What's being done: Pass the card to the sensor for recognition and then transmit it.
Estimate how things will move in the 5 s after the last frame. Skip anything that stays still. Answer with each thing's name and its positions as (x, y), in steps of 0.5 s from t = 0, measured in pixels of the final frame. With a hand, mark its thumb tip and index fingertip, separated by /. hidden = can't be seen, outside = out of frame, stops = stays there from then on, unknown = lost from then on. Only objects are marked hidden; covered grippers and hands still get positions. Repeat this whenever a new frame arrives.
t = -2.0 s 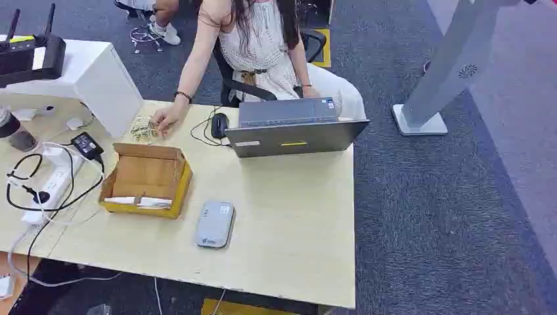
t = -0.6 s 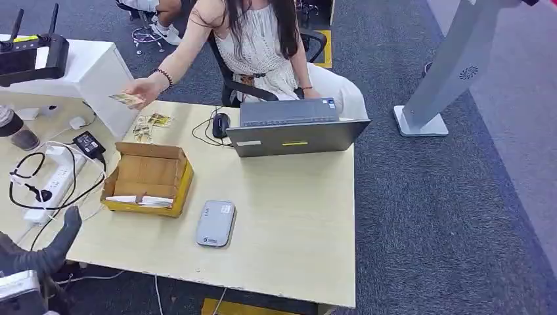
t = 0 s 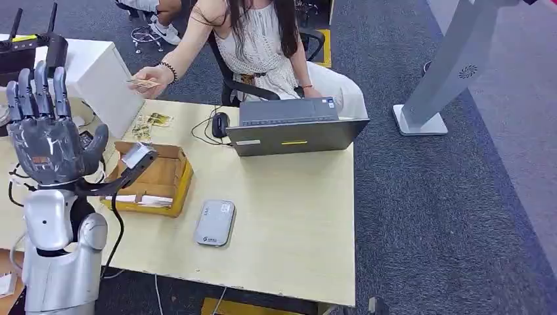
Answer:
yellow patterned card: (144, 84) (117, 119) (108, 124) (111, 123) (124, 135) (193, 173) (209, 191) (189, 171) (168, 151) (153, 134) (159, 126)
left robot hand: (103, 127)/(60, 69) (110, 137)/(76, 78) (106, 134)/(92, 99) (100, 125)/(92, 118) (117, 135)/(112, 129) (187, 171)/(183, 164) (205, 187)/(203, 181) (185, 169)/(182, 162) (165, 151)/(161, 143) (148, 138)/(144, 125) (147, 143)/(141, 110)
human hand on the left: (133, 80)/(137, 88) (114, 102)/(122, 111) (111, 111)/(120, 118) (126, 122)/(119, 136) (182, 124)/(176, 128) (184, 124)/(178, 129) (184, 124)/(178, 129) (170, 120)/(171, 131) (157, 115)/(163, 134) (147, 112)/(156, 134) (153, 115)/(154, 128)
human hand on the right: (311, 100)/(320, 105) (311, 100)/(320, 105) (311, 100)/(320, 105) (311, 100)/(320, 105) (306, 102)/(313, 108) (302, 103)/(308, 109) stops

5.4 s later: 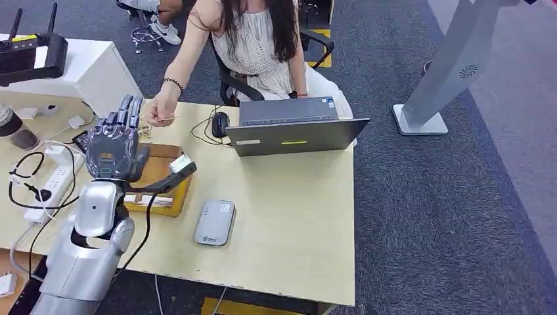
yellow patterned card: (164, 119) (175, 129) (180, 133) stops
left robot hand: (145, 148)/(138, 97) (162, 179)/(156, 126) (164, 197)/(157, 144) (157, 207)/(148, 155) (150, 216)/(138, 167) (151, 217)/(139, 168) (154, 217)/(140, 167) (147, 216)/(133, 169) (144, 215)/(130, 169) (145, 214)/(130, 166) (151, 214)/(137, 166)
human hand on the left: (158, 117)/(152, 123) (189, 112)/(177, 121) (201, 111)/(187, 122) (200, 113)/(188, 123) stops

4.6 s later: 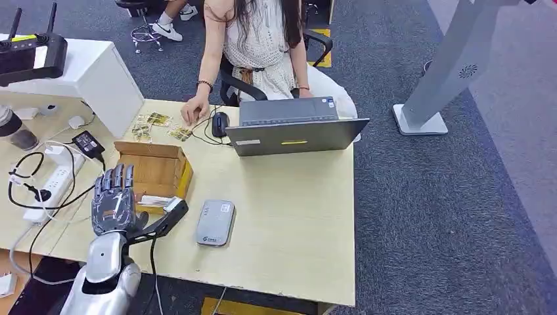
yellow patterned card: hidden hidden hidden hidden hidden (158, 204) (158, 205) (155, 202) (149, 193) (135, 167) (120, 142)
left robot hand: (145, 213)/(131, 165) (153, 214)/(139, 167) (154, 214)/(140, 167) (155, 216)/(141, 170) (157, 220)/(145, 175) (154, 209)/(150, 193) (154, 208)/(151, 199) (151, 204)/(147, 196) (145, 196)/(141, 187) (131, 170)/(126, 161) (116, 144)/(110, 134)
human hand on the left: (199, 116)/(190, 124) (199, 116)/(190, 124) (199, 116)/(190, 124) (199, 116)/(190, 124) (199, 116)/(190, 124) (199, 116)/(190, 124) (199, 116)/(190, 124) (195, 110)/(188, 120) (187, 106)/(180, 115) (164, 112)/(155, 117) (141, 119)/(129, 119)
human hand on the right: (301, 102)/(307, 108) (301, 102)/(307, 108) (301, 102)/(307, 108) (301, 102)/(307, 108) (301, 102)/(307, 108) (301, 102)/(307, 108) (301, 102)/(307, 108) (302, 102)/(308, 108) (303, 102)/(310, 108) (307, 100)/(315, 107) (310, 99)/(319, 105)

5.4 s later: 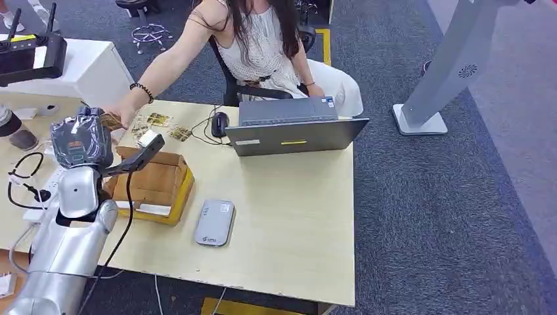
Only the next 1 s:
yellow patterned card: (109, 121) (172, 120) (176, 130)
left robot hand: (104, 124)/(98, 113) (118, 141)/(101, 88) (133, 178)/(116, 128)
human hand on the left: (123, 124)/(109, 121) (184, 114)/(164, 128) (195, 115)/(176, 127)
human hand on the right: (313, 98)/(323, 104) (311, 100)/(319, 106) (303, 103)/(309, 109)

